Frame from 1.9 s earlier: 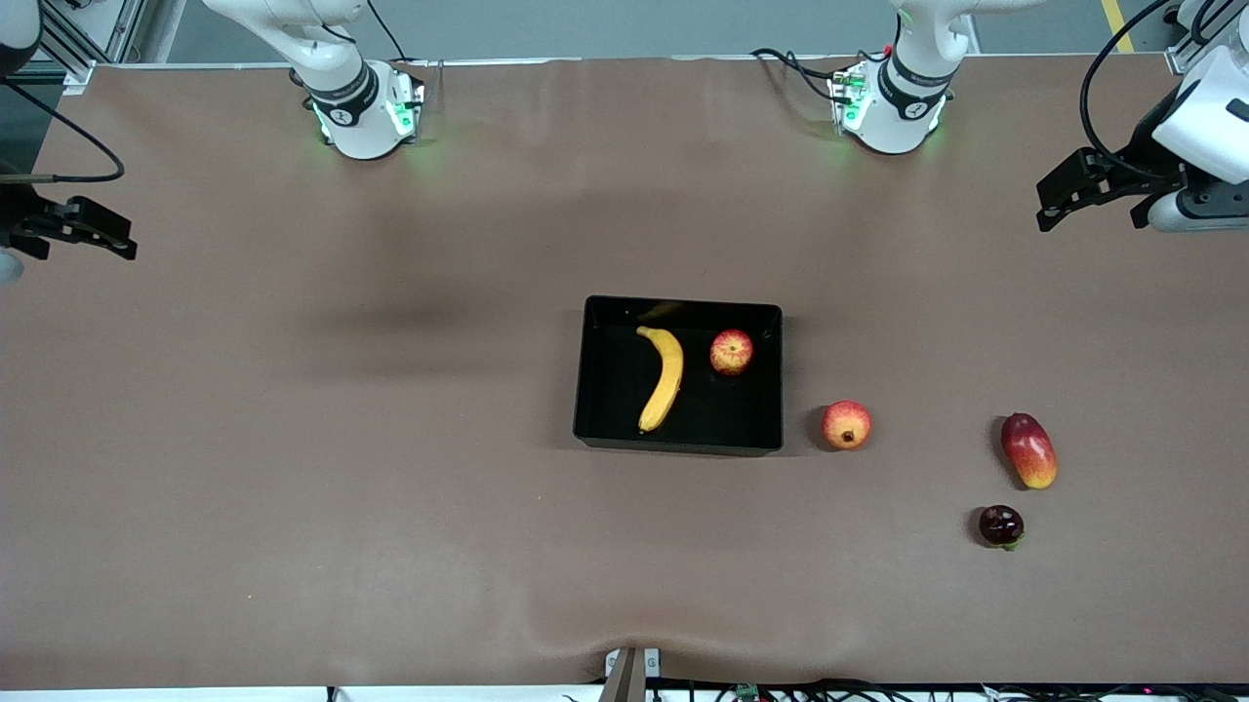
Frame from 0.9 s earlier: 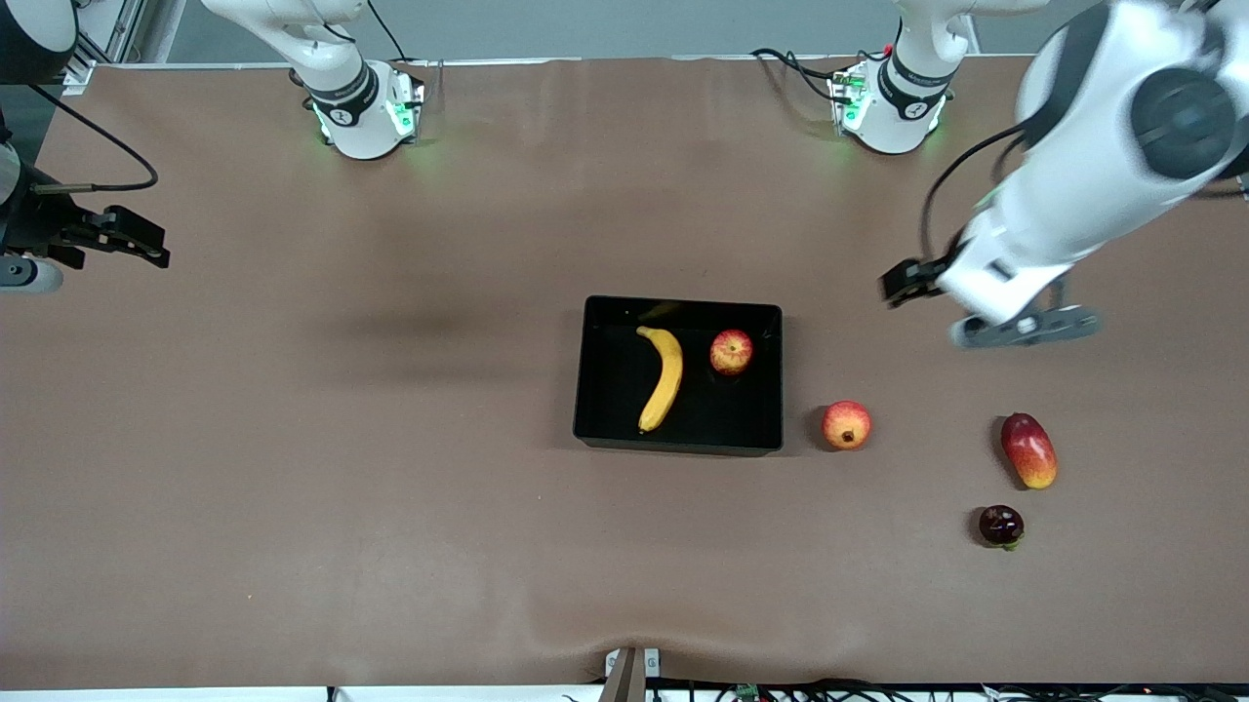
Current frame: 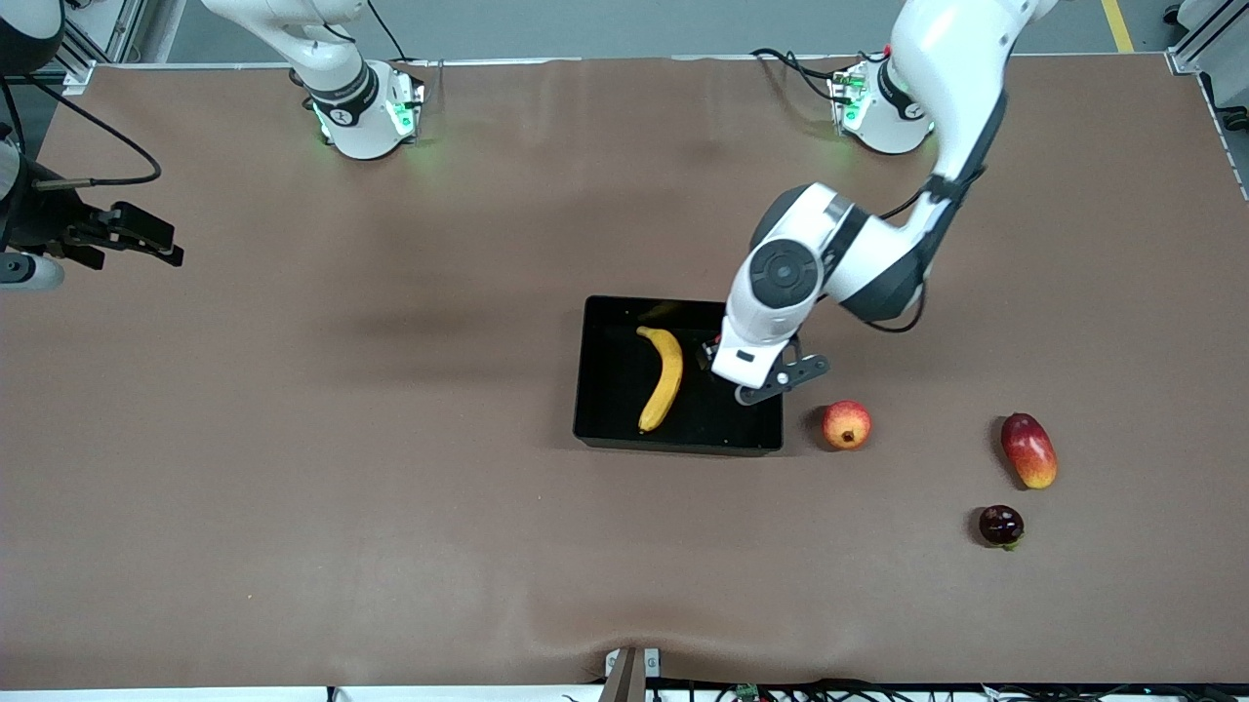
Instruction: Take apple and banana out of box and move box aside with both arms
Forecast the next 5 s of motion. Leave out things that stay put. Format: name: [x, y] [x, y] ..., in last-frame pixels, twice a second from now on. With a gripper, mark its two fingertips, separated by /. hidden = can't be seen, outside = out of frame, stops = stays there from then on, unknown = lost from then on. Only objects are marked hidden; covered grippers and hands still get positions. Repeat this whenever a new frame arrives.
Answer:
red apple: [732, 351] hidden hidden hidden hidden [950, 414] stops
robot's left gripper: [716, 360]/[767, 339] [708, 363]/[755, 343] [706, 364]/[743, 349] [761, 378]/[806, 362] [900, 420]/[945, 405] [934, 423]/[973, 407] [925, 430]/[972, 409] [914, 418]/[971, 399] [730, 353]/[789, 347] [652, 361]/[703, 359] [654, 366]/[700, 365]

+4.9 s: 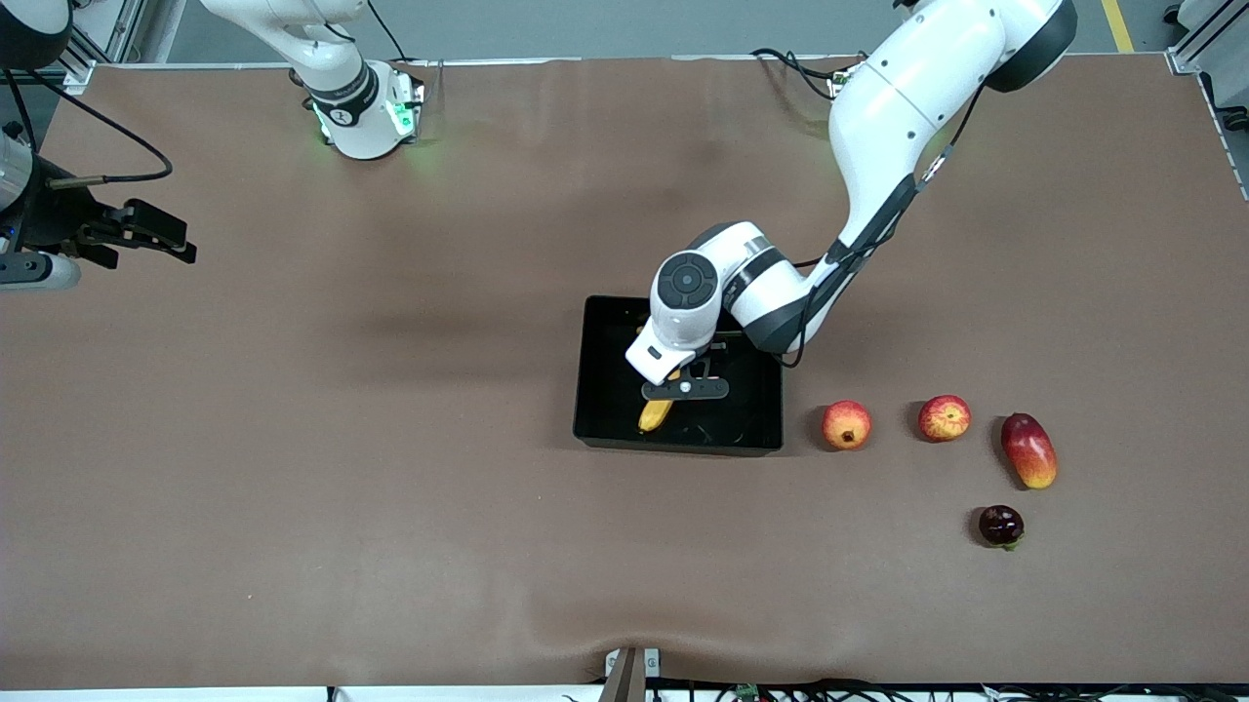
yellow banana: [665, 376] [665, 378] [669, 386] [681, 402] [818, 435] [940, 469] [922, 489] [902, 493] stops
black box: [679, 374] [679, 374] [680, 378] [681, 386] [681, 386] [681, 386] [681, 386] [681, 386] [681, 386] [675, 386] [640, 399]
robot's left gripper: [654, 366]/[702, 364] [658, 367]/[685, 366] [655, 379]/[675, 378] [676, 389]/[700, 387] [819, 424]/[845, 421] [938, 458]/[964, 458] [905, 485]/[927, 486] [894, 481]/[923, 482] [899, 482]/[952, 484] [952, 481]/[1020, 482] [1029, 409]/[1114, 403]
robot's right gripper: [120, 261]/[192, 256] [121, 252]/[193, 247] [122, 261]/[192, 257] [200, 331]/[265, 322] [306, 383]/[365, 369] [428, 401]/[482, 390] [529, 386]/[583, 378] [544, 385]/[595, 379] [566, 378]/[599, 375] [579, 379]/[581, 379] [557, 386]/[559, 386]

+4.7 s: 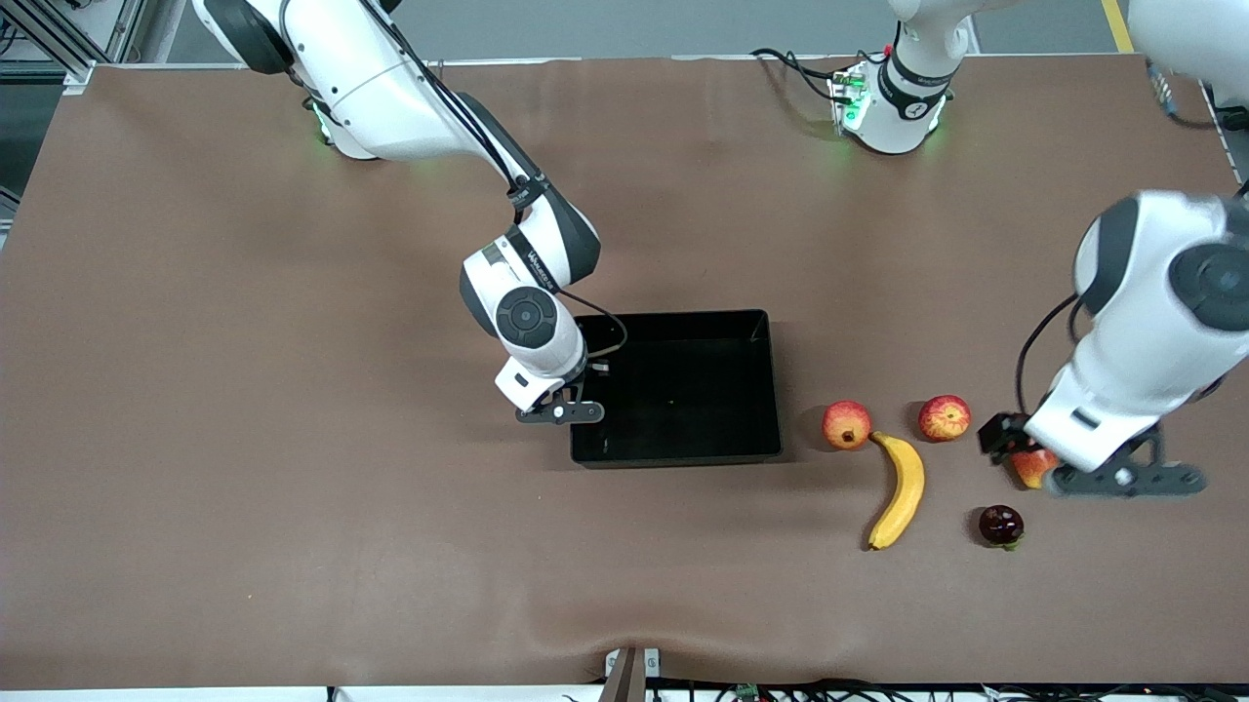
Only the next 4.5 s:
black box: [673, 388] [608, 410] [444, 422] [298, 416] [232, 412] stops
robot's left gripper: [998, 457]/[1076, 456] [1034, 357]/[1121, 348] [1060, 265]/[1149, 254] [1064, 234]/[1152, 223] [1057, 232]/[1145, 222] [1046, 234]/[1133, 224] [1032, 231]/[1116, 223] stops
robot's right gripper: [577, 381]/[578, 381] [505, 389]/[507, 389] [352, 399]/[354, 399] [209, 399]/[210, 399] [147, 404]/[148, 404] [161, 393]/[165, 393] [124, 390]/[163, 389] [60, 403]/[122, 395] [76, 374]/[147, 371] [102, 282]/[176, 284]

